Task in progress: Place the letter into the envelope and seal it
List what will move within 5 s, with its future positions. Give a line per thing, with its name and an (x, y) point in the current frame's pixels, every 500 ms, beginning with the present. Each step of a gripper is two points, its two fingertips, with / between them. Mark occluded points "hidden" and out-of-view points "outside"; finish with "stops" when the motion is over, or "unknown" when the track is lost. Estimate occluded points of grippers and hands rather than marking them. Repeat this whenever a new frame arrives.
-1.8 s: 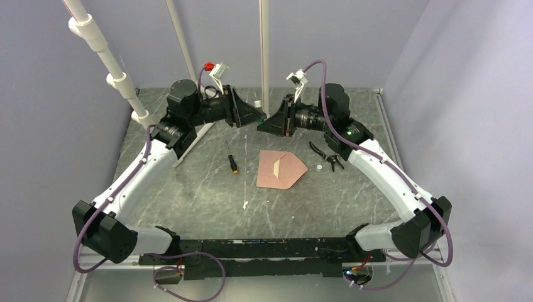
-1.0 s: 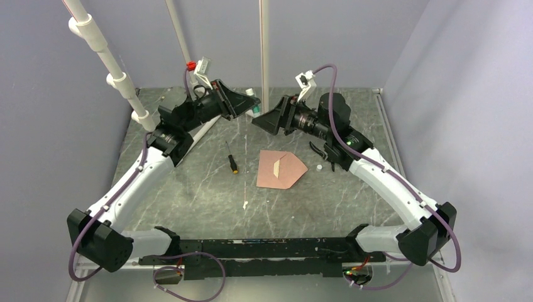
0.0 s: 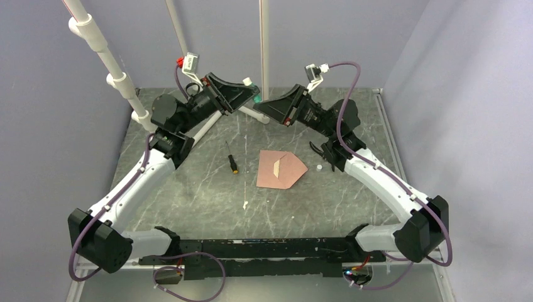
robot's right gripper: (255, 104)/(255, 103) (265, 104)/(261, 103) (280, 112)/(289, 90) (265, 112)/(281, 87) (264, 100)/(270, 90) (264, 93)/(265, 92) (260, 98)/(261, 97) (269, 108)/(280, 90) (265, 103)/(274, 88) (266, 94)/(269, 90) (261, 96)/(262, 94)

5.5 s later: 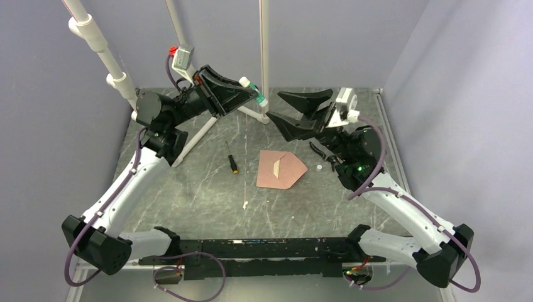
robot's left gripper: (257, 88)/(257, 90) (258, 85)/(258, 85) (257, 83)/(257, 84) (253, 86)/(254, 89) (256, 91)/(255, 93) (262, 86)/(261, 85) (260, 82)/(259, 82) (258, 82)/(256, 81) (257, 85)/(258, 83) (258, 82)/(257, 81) (256, 75)/(255, 74)
robot's right gripper: (267, 111)/(278, 93) (261, 103)/(271, 87) (261, 98)/(265, 92) (262, 99)/(265, 96) (269, 113)/(285, 88) (254, 99)/(268, 78) (256, 85)/(259, 80) (260, 87)/(265, 81) (258, 95)/(262, 89) (253, 101)/(267, 80) (248, 95)/(260, 77)

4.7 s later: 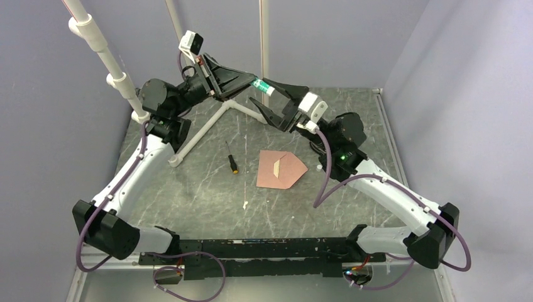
green and white glue stick: (260, 84) (258, 81) (256, 79) (267, 73) hidden hidden hidden hidden hidden hidden hidden
robot's left gripper: (256, 76)/(255, 75) (255, 74)/(253, 73) (253, 72)/(251, 70) (255, 82)/(250, 75) (258, 118)/(267, 116) (262, 165)/(262, 165) (265, 177)/(265, 177) stops
robot's right gripper: (250, 97)/(262, 79) (248, 82)/(254, 73) (244, 77)/(249, 70) (250, 72)/(255, 66) (283, 103)/(288, 103) (276, 164)/(281, 164) (270, 167)/(274, 166) (270, 167)/(275, 166) (270, 164)/(275, 163) (268, 158)/(272, 157) (268, 168)/(272, 167)

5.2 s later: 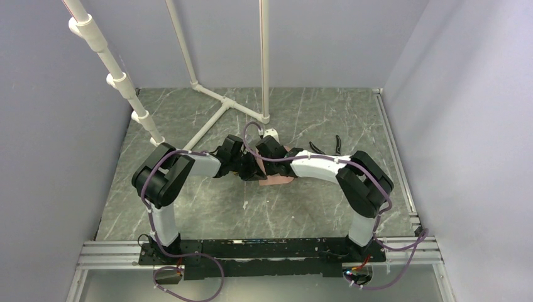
robot's left gripper: (265, 178)/(265, 178) (265, 178)/(265, 178) (265, 178)/(265, 178) (265, 178)/(265, 178) (265, 178)/(265, 178) (265, 178)/(265, 178) (265, 177)/(265, 177) (262, 164)/(272, 161) (245, 145)/(264, 144) (244, 146)/(263, 145) (246, 151)/(264, 150)
robot's right gripper: (268, 169)/(272, 168) (268, 160)/(272, 159) (269, 170)/(273, 169) (269, 160)/(273, 159) (268, 171)/(273, 170) (267, 159)/(272, 158) (269, 156)/(273, 156) (296, 160)/(300, 161) (313, 172)/(315, 175) (319, 174)/(320, 178) (318, 169)/(321, 181)

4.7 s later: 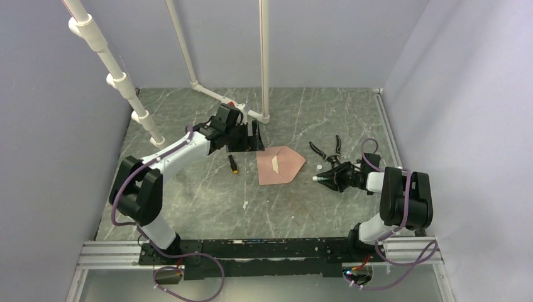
robot's left gripper: (245, 150)/(264, 149) (247, 152)/(265, 151) (257, 163)/(263, 162) (256, 166)/(262, 166) (255, 165)/(261, 164) (254, 166)/(260, 165) (255, 166)/(258, 165) (256, 167)/(259, 166) (258, 167)/(260, 167) (257, 168)/(259, 168) (251, 169)/(254, 169)
robot's right gripper: (318, 175)/(319, 180) (321, 170)/(324, 181) (320, 157)/(322, 160) (307, 144)/(309, 145) (295, 153)/(297, 155) (287, 154)/(293, 159) (274, 151)/(283, 159) (270, 154)/(278, 162) (273, 162)/(276, 164) (269, 164)/(272, 163) (267, 165)/(275, 162)

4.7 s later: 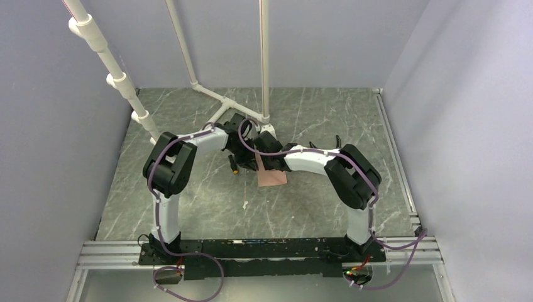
robot's left gripper: (255, 169)/(257, 169) (252, 167)/(255, 167) (256, 164)/(258, 164) (259, 161)/(260, 161) (260, 162)/(261, 162) (267, 162)/(268, 162) (269, 168)/(270, 167) stops
robot's right gripper: (268, 164)/(273, 162) (264, 164)/(273, 161) (268, 166)/(277, 164) (273, 173)/(280, 170) (271, 178)/(280, 174) (280, 169)/(284, 168) (279, 169)/(282, 169) (274, 167)/(278, 166) (278, 164)/(282, 163) (284, 165)/(288, 164) (269, 171)/(270, 170)

